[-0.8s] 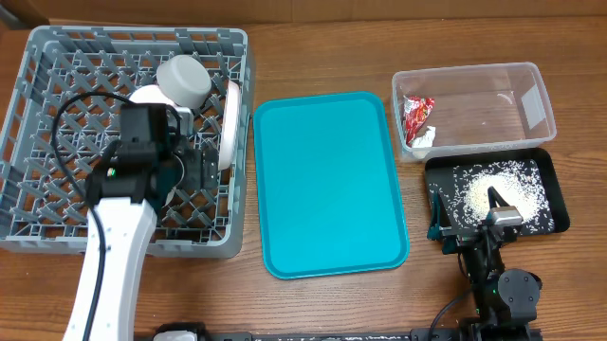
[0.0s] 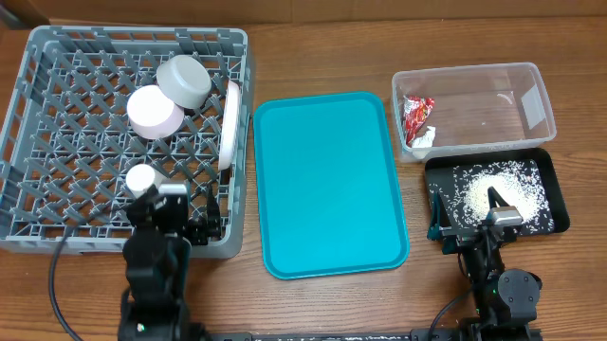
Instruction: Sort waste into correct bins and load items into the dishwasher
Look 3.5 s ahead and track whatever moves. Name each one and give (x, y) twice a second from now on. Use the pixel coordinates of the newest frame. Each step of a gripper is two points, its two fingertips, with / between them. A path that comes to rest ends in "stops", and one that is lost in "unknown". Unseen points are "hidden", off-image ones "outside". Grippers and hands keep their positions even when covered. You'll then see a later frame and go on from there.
robot's left gripper: (157, 188)/(209, 189) (159, 200)/(211, 199) stops

